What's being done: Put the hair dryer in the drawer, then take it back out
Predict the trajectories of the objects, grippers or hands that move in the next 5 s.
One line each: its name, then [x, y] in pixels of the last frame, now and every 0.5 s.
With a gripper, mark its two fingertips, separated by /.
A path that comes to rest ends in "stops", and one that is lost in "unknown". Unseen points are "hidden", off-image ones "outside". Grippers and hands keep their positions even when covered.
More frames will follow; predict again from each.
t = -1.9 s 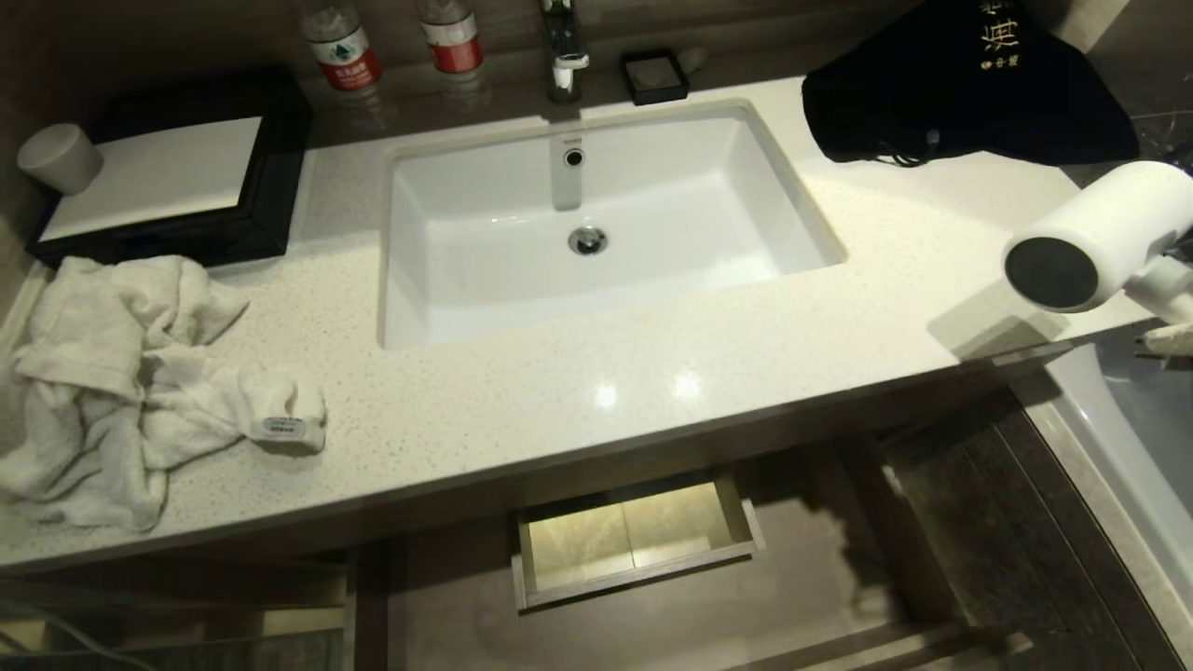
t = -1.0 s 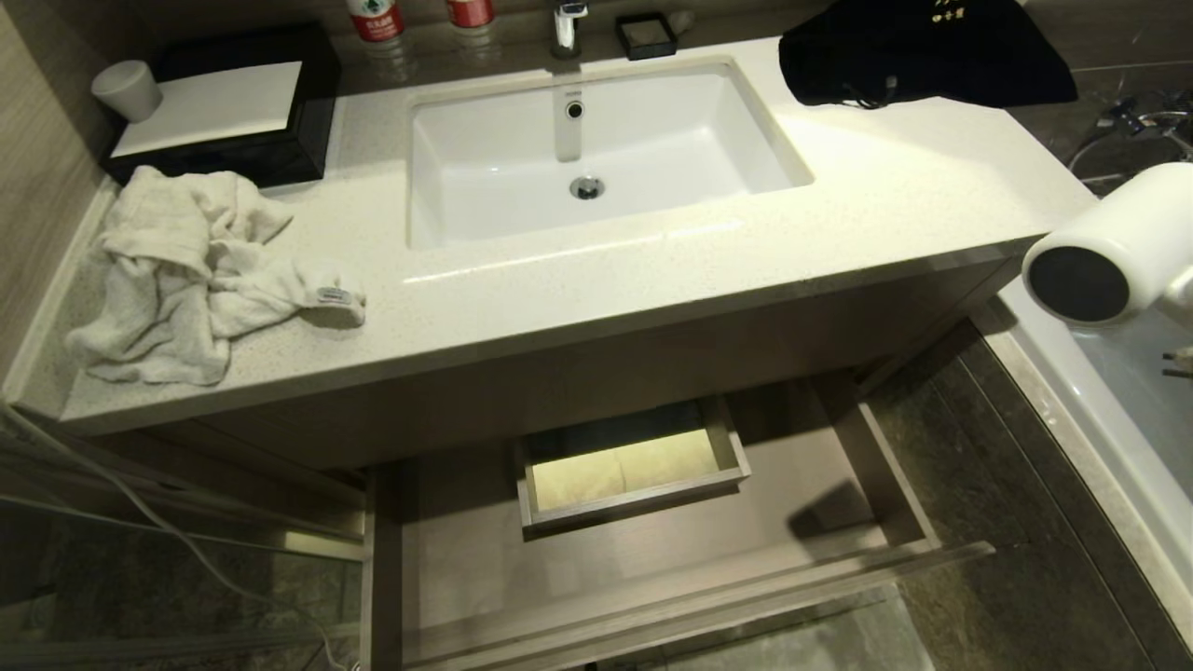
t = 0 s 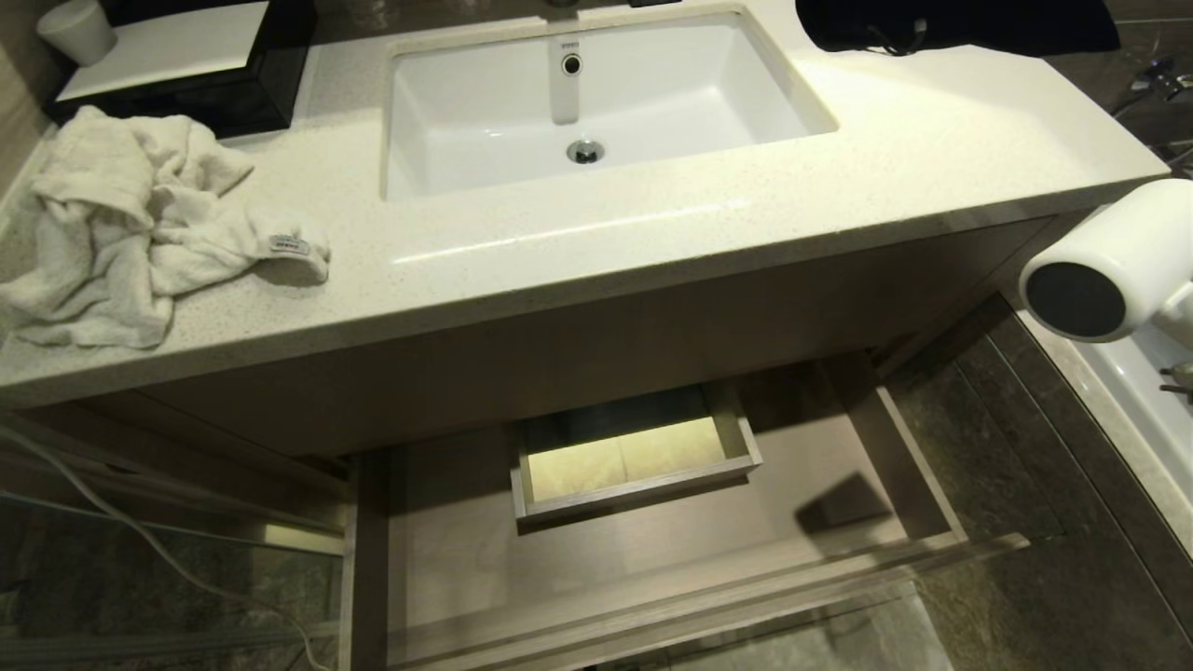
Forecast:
white hair dryer: [1135, 276] [1136, 278] [1137, 281] [1136, 283] [1120, 291] [1063, 318] [1006, 345] [958, 365] [928, 370] [899, 375] [889, 376]
wooden drawer: [649, 520] [648, 512] [647, 501] [647, 490] stops
robot's right gripper: [1163, 364]/outside [1165, 368]/outside [1166, 373]/outside [1167, 374]/outside [1160, 373]/outside [1110, 384]/[1144, 365] [1000, 384]/[1025, 373] [923, 388]/[943, 377] [893, 376]/[913, 365] [875, 382]/[906, 364] [912, 358]/[943, 342]

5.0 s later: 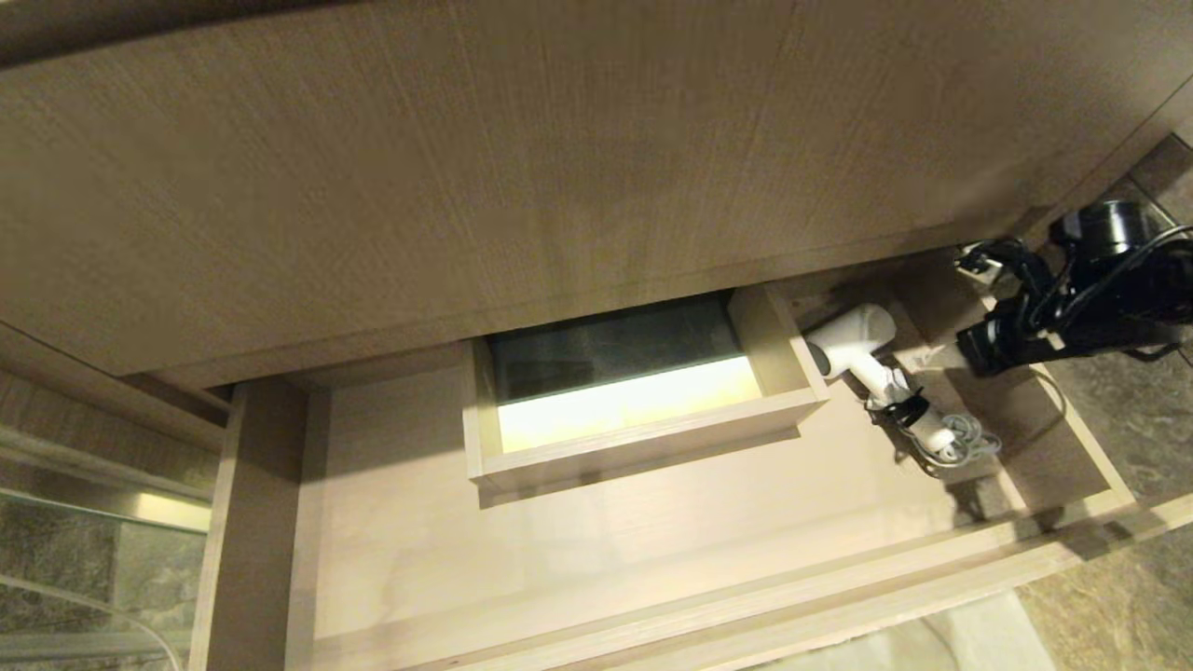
white hair dryer: [889, 376] [889, 376] [889, 376] [889, 376] [880, 359] [840, 303] [834, 287] [838, 281] [839, 280] hidden hidden
wooden drawer: [647, 485] [647, 485] [647, 485] [647, 485] [644, 467] [628, 405] [618, 373] [610, 349] [608, 343] [604, 329] [601, 320]
robot's right gripper: [912, 358]/[943, 342] [1069, 447]/[1071, 446] [1157, 606]/[1159, 604] [1119, 599]/[1120, 597] [1078, 513]/[1080, 512] [1026, 388]/[1028, 387] [987, 304]/[989, 303] [986, 301]/[988, 301] [968, 336]/[970, 336] [937, 287]/[939, 287] [933, 255]/[934, 255]

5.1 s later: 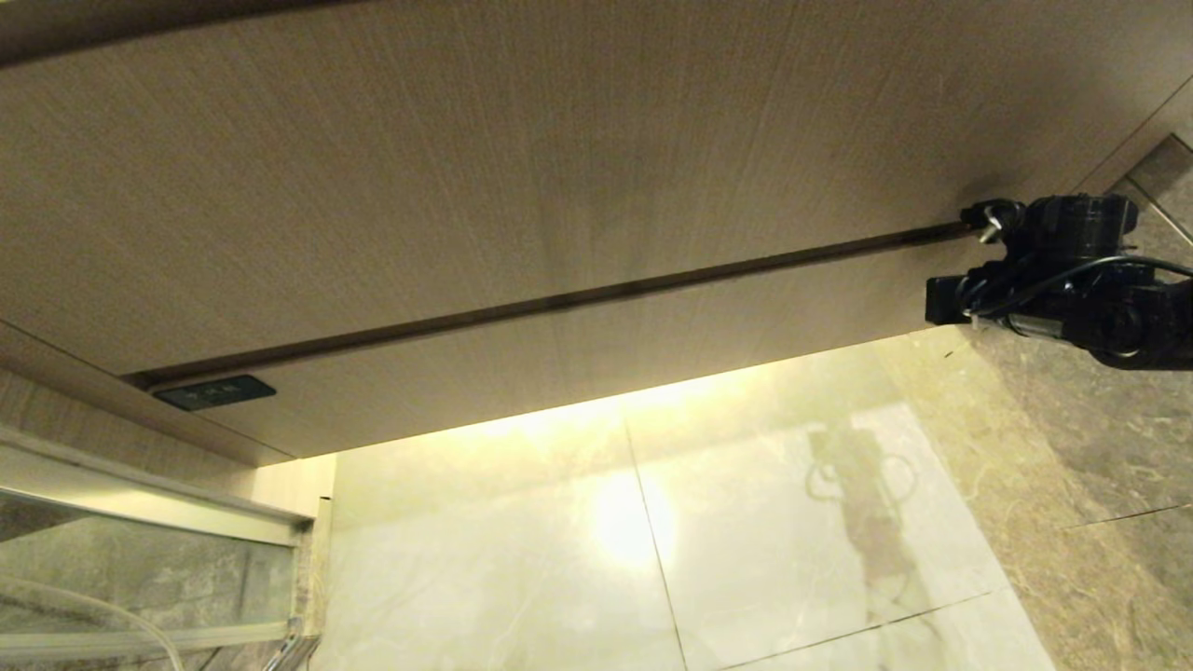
robot's right gripper: [931, 284]/[933, 284] [994, 385]/[996, 385] [1128, 473]/[1131, 472] outside outside outside outside outside outside outside [991, 360]/[996, 357]

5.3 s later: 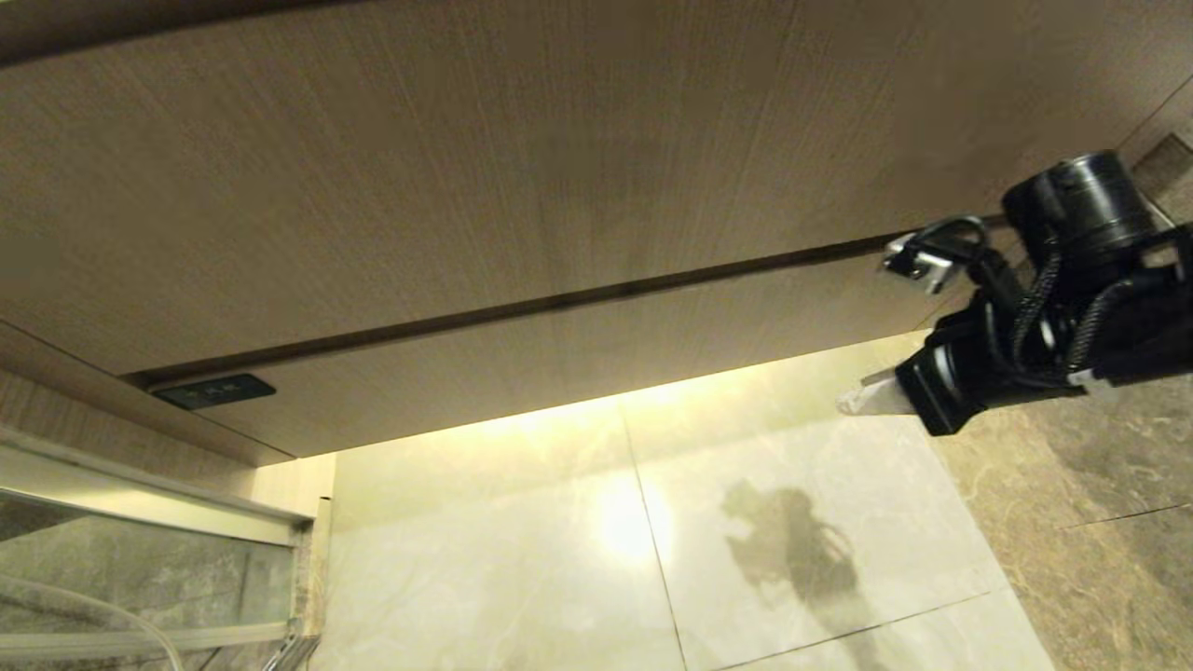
wooden drawer: [600, 319] [600, 319] [600, 319] [600, 319] [600, 319] [600, 319] [600, 319] [600, 319] [600, 319] [602, 325] [612, 358]
robot's right gripper: [837, 405]/[861, 383] [760, 372]/[779, 302] [781, 370]/[795, 277] [767, 373]/[772, 275] [757, 369]/[761, 272] [753, 363]/[754, 269] [743, 357]/[742, 263] [738, 354]/[737, 264] [743, 362]/[740, 276] [772, 396]/[762, 312] [786, 418]/[772, 335]

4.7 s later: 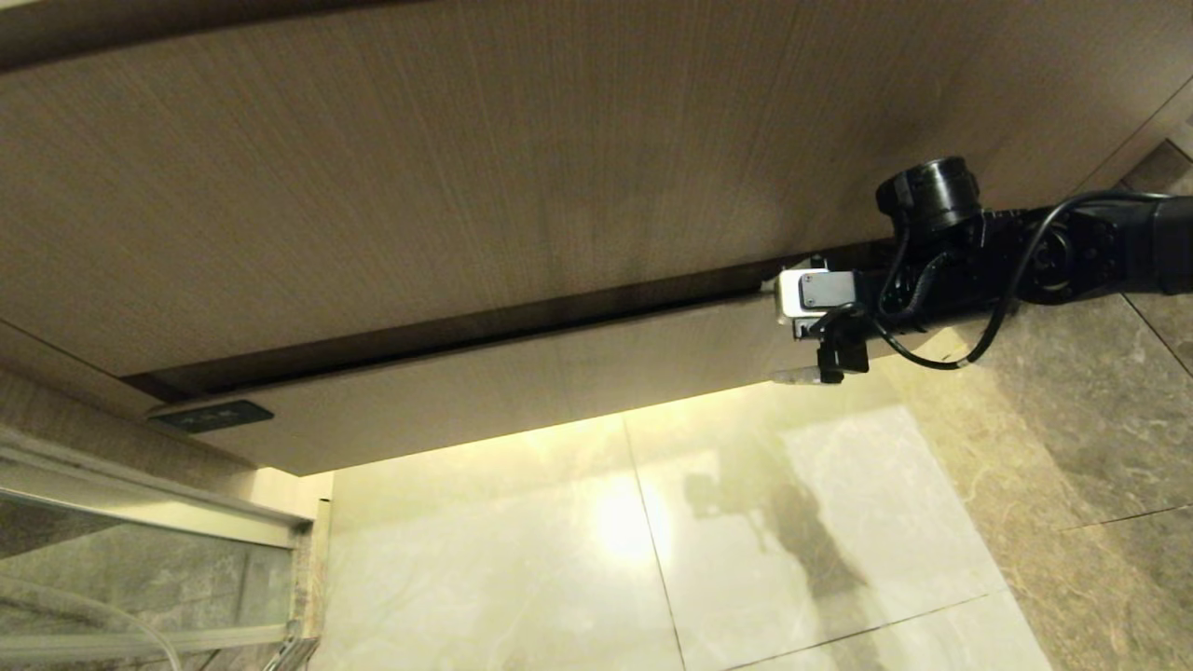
white hair dryer: hidden hidden [838, 298] [835, 295] [840, 299] [847, 314] [859, 329] [873, 347] [885, 369] [890, 378] [893, 382]
wooden drawer: [604, 332] [619, 380] [624, 398] [623, 392] [624, 398] [629, 415] [635, 436] [640, 455] [645, 477] [647, 488] [649, 492]
robot's right gripper: [780, 403]/[767, 320] [786, 421]/[772, 338] [806, 436]/[796, 348] [859, 448]/[860, 359] [926, 446]/[934, 395] [986, 381]/[987, 379] [965, 359]/[966, 358] [917, 337]/[918, 336] [880, 353]/[906, 338] [855, 374]/[892, 349] [847, 392]/[885, 360]

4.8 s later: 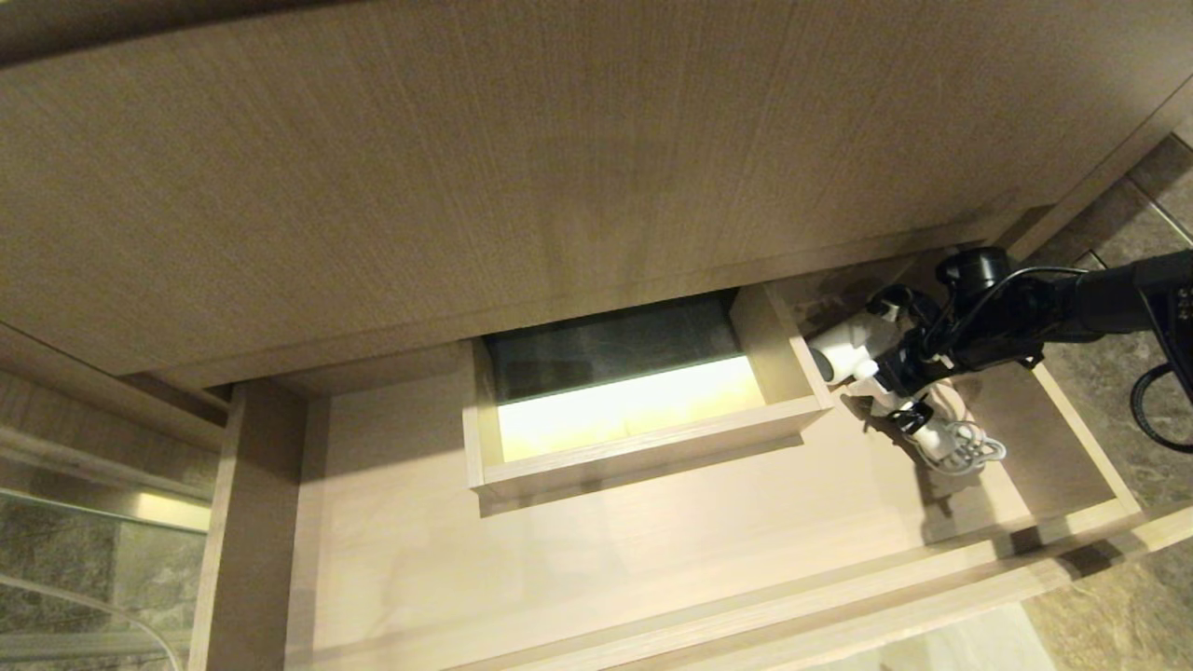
white hair dryer: [893, 382] [893, 382] [905, 376] [927, 363] [993, 352] [1060, 343] [1131, 323] [1174, 298] hidden hidden hidden
robot's right gripper: [850, 388]/[888, 358] [843, 389]/[880, 358] [856, 378]/[871, 365] [877, 353]/[894, 340] [917, 365]/[933, 348] [978, 375]/[991, 352] [1077, 356]/[1095, 327] outside outside outside outside

